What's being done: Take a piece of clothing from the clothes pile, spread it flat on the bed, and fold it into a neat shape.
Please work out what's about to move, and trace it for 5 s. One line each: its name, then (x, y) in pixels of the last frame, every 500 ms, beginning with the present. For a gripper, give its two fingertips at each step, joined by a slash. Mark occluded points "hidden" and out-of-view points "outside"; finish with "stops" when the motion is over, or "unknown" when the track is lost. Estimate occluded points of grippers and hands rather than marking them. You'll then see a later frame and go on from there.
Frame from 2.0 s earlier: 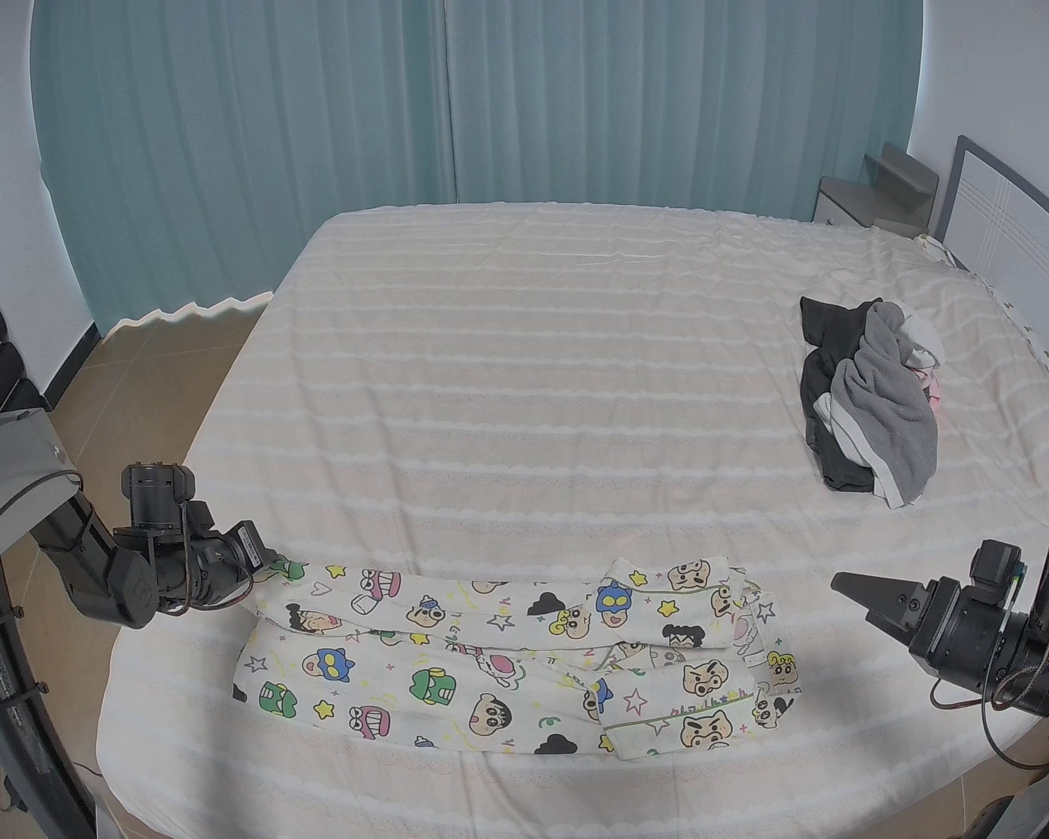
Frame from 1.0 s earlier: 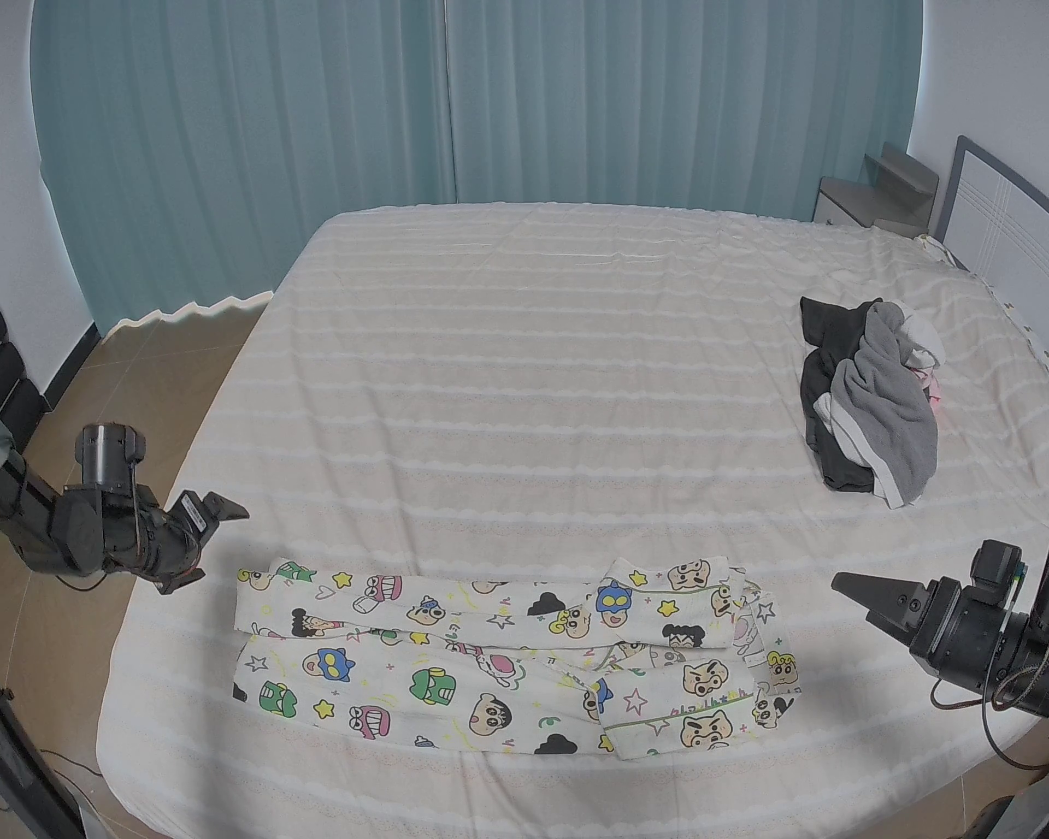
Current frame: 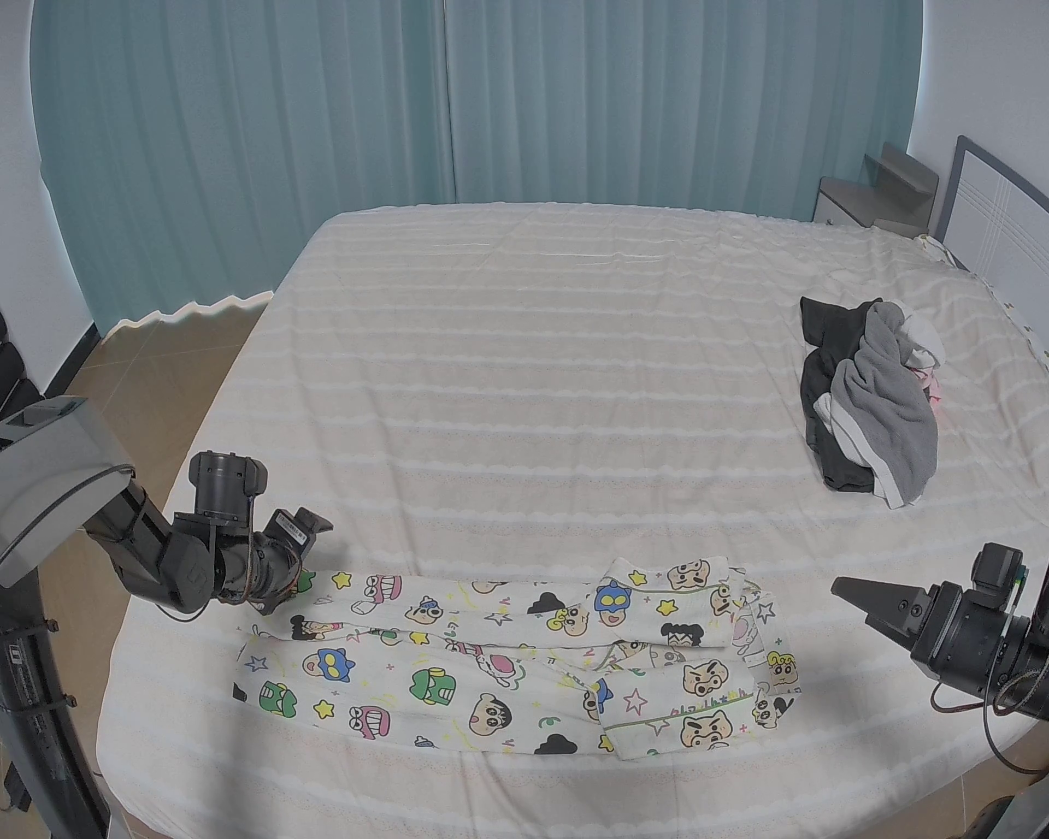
white cartoon-print shirt: (518, 659) (518, 659) (518, 659) (518, 659) (518, 659) (518, 659) (507, 658) (481, 657) (430, 650) (373, 641) (336, 634)
robot's left gripper: (289, 586)/(326, 525) (248, 594)/(284, 537) (218, 579)/(257, 529) (216, 587)/(267, 573) (252, 605)/(306, 601) (261, 621)/(314, 620) (290, 635)/(293, 635) (243, 614)/(246, 614) (172, 591)/(175, 590) (92, 547)/(95, 545) (124, 536)/(127, 534)

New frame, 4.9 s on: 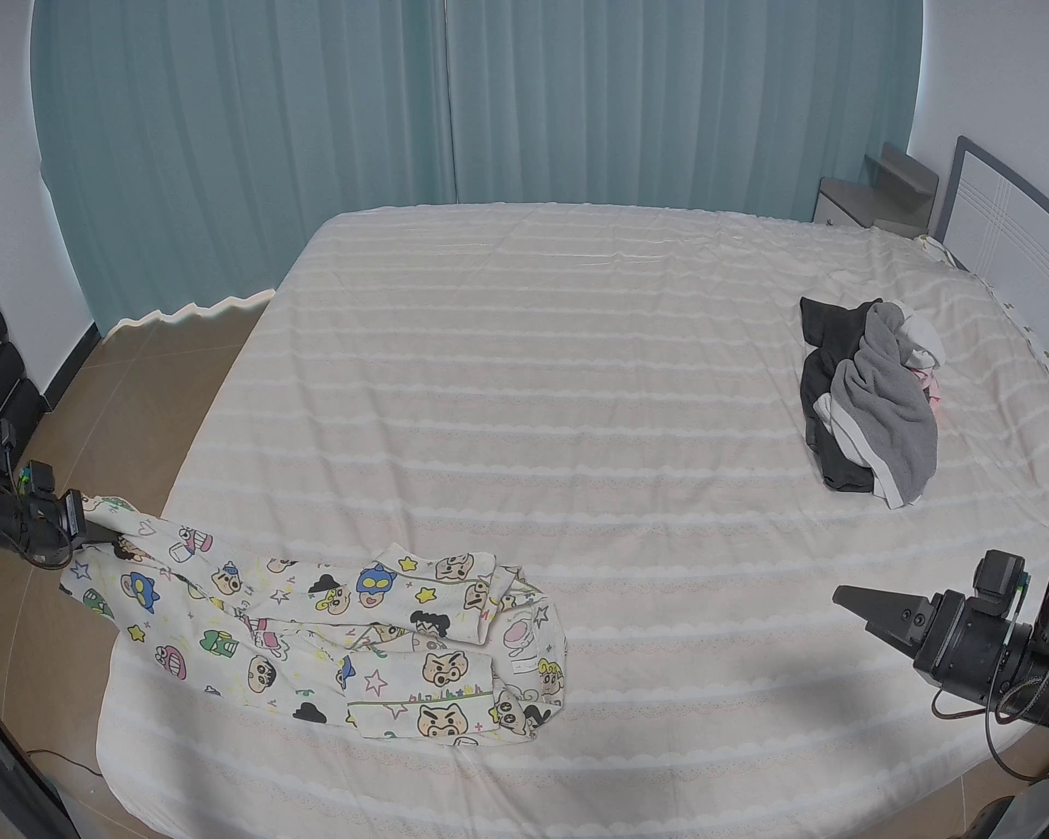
white cartoon-print shirt: (328, 634) (368, 632) (401, 633) (419, 637) (428, 642) (428, 641) (429, 640) (430, 635) (431, 613) (443, 613) (506, 613)
robot's left gripper: (108, 538)/(111, 537) (213, 530)/(217, 529) (355, 532)/(361, 531) (448, 574)/(454, 573) (437, 590)/(524, 571) (383, 564)/(465, 520) (246, 601)/(276, 533) (225, 603)/(245, 535) (231, 597)/(249, 525) stops
robot's right gripper: (843, 583)/(871, 614) (843, 582)/(871, 614) (843, 583)/(871, 614) (843, 583)/(871, 614) (842, 584)/(871, 614) (839, 591)/(867, 620) (815, 607)/(846, 632) (783, 597)/(824, 623) (725, 580)/(783, 601) (654, 570)/(724, 590) (568, 600)/(651, 613)

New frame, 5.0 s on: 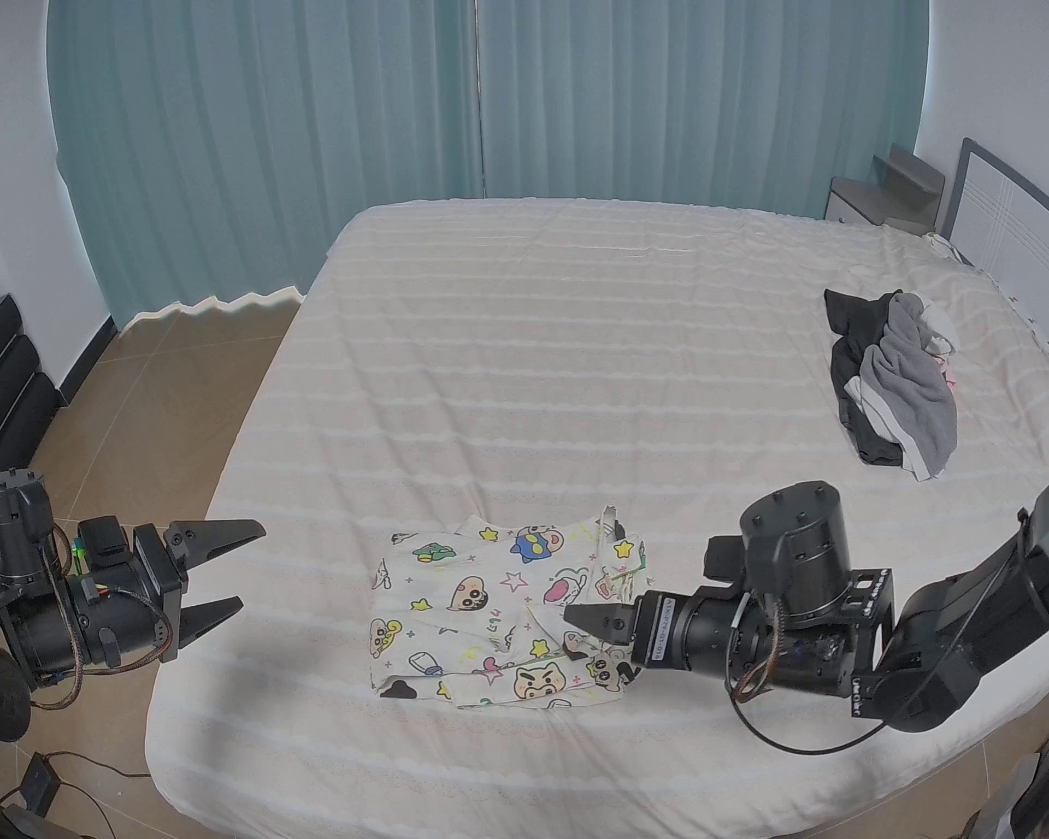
white cartoon-print shirt: (506, 613) (515, 621) (516, 623) (516, 623) (517, 623) (521, 623) stops
robot's right gripper: (568, 600)/(651, 613) (534, 641)/(618, 648) (509, 643)/(592, 650) (524, 628)/(580, 634) (581, 640)/(584, 640) (631, 668)/(634, 668) (661, 674)/(663, 674) (638, 665)/(706, 665) (628, 523)/(697, 545) (586, 515)/(654, 534) (631, 537)/(634, 538)

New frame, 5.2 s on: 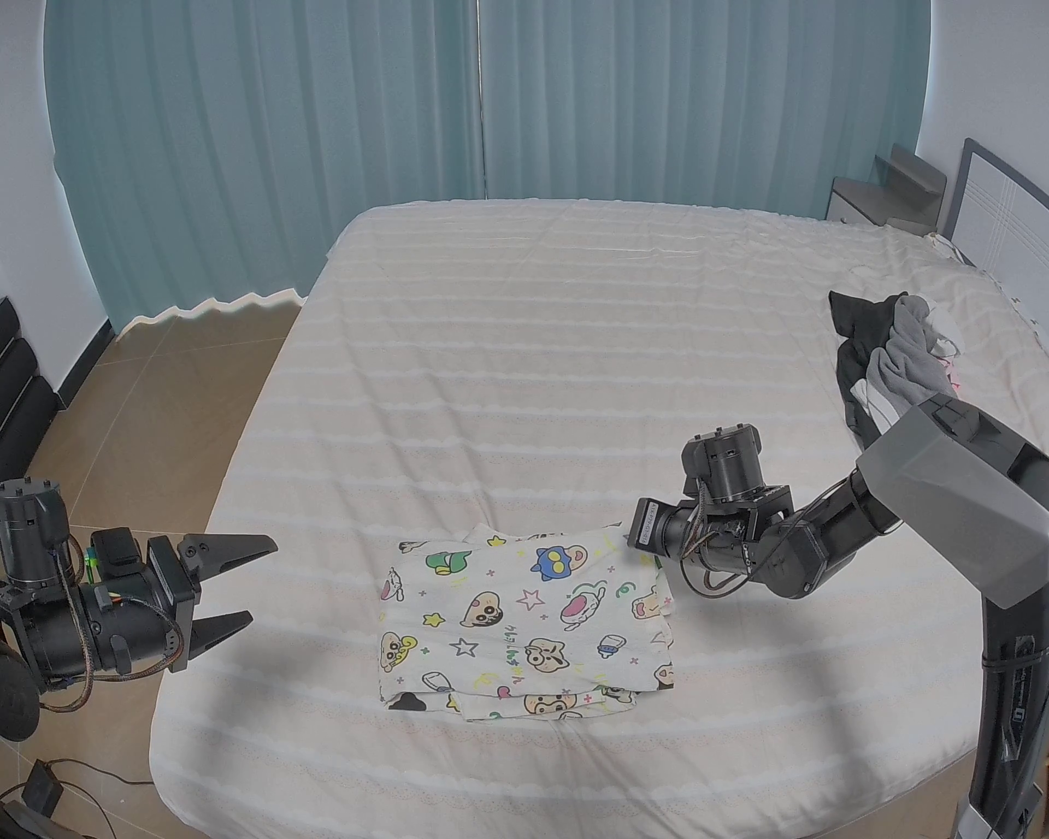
white cartoon-print shirt: (526, 621) (528, 619) (528, 619) (528, 619) (528, 619) (527, 620) (525, 624) (524, 627) (530, 624) (547, 633) (572, 636)
robot's left gripper: (245, 613)/(264, 545) (245, 614)/(265, 546) (253, 617)/(275, 549) (308, 608)/(353, 569) (373, 613)/(425, 584) (395, 620)/(449, 595) (424, 629)/(446, 620) (433, 624)/(439, 622) (440, 613)/(445, 611) (462, 617)/(468, 615) (493, 623)/(500, 621)
robot's right gripper: (633, 521)/(636, 523) (644, 514)/(651, 517) (627, 530)/(687, 556) (626, 559)/(685, 581) (590, 593)/(653, 608) (565, 604)/(630, 618) (578, 617)/(594, 620) (593, 608)/(597, 609) (608, 591)/(613, 592) (619, 590)/(624, 591) (643, 582)/(648, 583)

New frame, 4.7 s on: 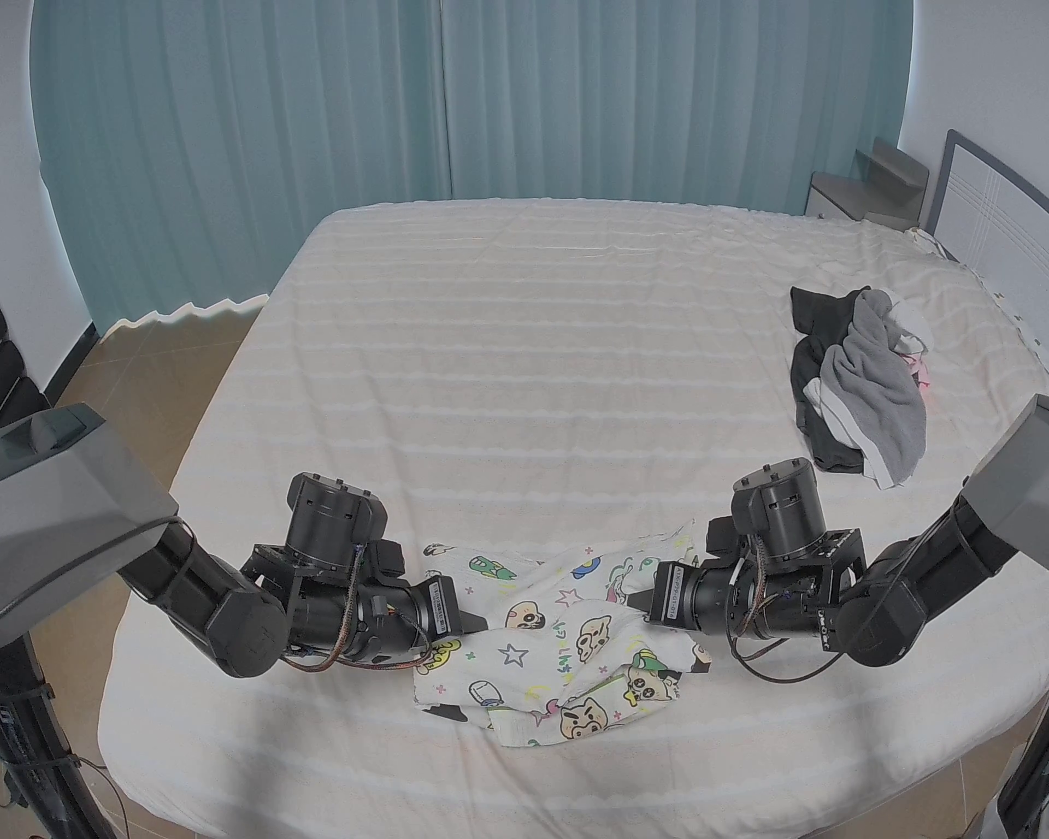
white cartoon-print shirt: (556, 639) (584, 634) (588, 644) (593, 654) (593, 670) (593, 682) stops
robot's left gripper: (475, 622)/(481, 620) (506, 620)/(513, 617) (517, 620)/(523, 618) (514, 639)/(521, 637) (512, 659)/(519, 657) (509, 681)/(516, 679) (481, 695)/(530, 684) (434, 721)/(510, 709) (413, 752)/(491, 748) (397, 747)/(473, 738) (360, 717)/(424, 690)
robot's right gripper: (628, 591)/(632, 593) (653, 581)/(657, 582) (664, 587)/(669, 588) (665, 602)/(670, 603) (664, 631)/(669, 631) (665, 659)/(669, 660) (641, 673)/(697, 677) (652, 691)/(723, 691) (674, 726)/(745, 719) (695, 709)/(765, 697) (705, 622)/(773, 622)

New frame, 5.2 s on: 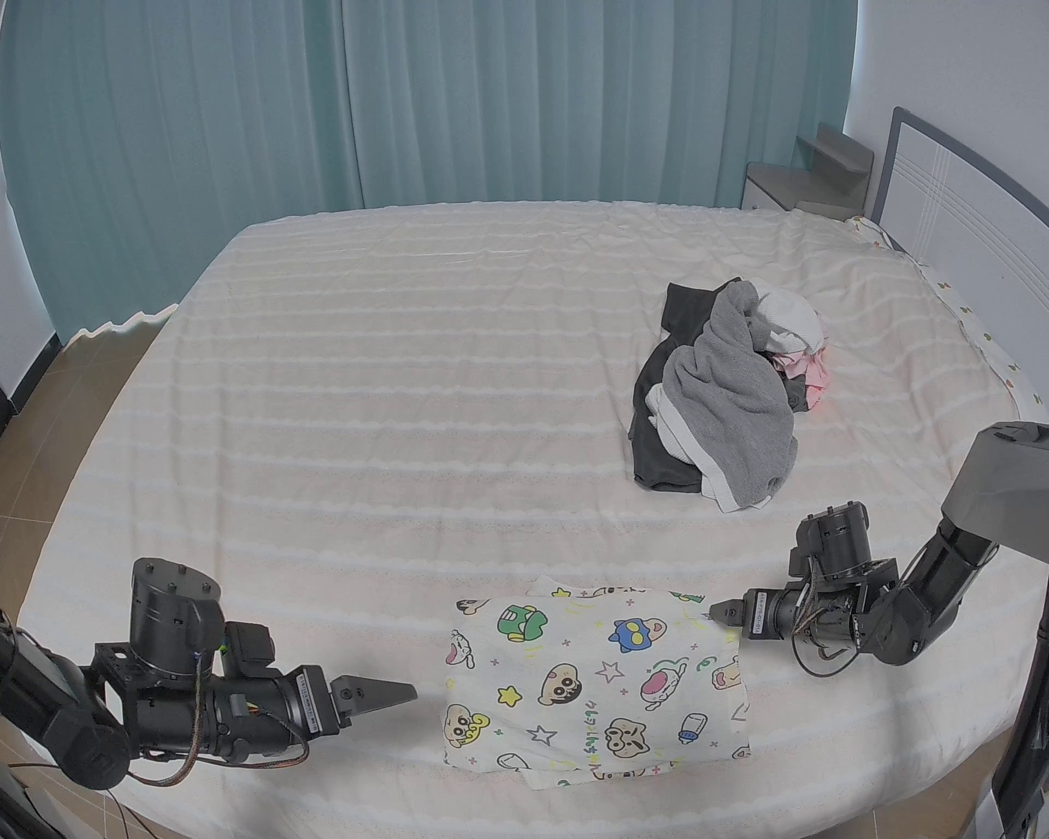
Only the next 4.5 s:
robot's left gripper: (349, 719)/(410, 691) (302, 690)/(353, 659) (181, 681)/(217, 650) (23, 657)/(44, 622) (20, 698)/(71, 719) (49, 706)/(122, 745) (58, 709)/(134, 754) stops
robot's right gripper: (712, 602)/(779, 605) (747, 547)/(812, 564) (880, 524)/(937, 551) (1022, 584)/outside (1041, 651)/outside (987, 703)/(1042, 654) (967, 733)/(1020, 675) (995, 695)/(1048, 658) (974, 723)/(1028, 668) (970, 730)/(1024, 671)

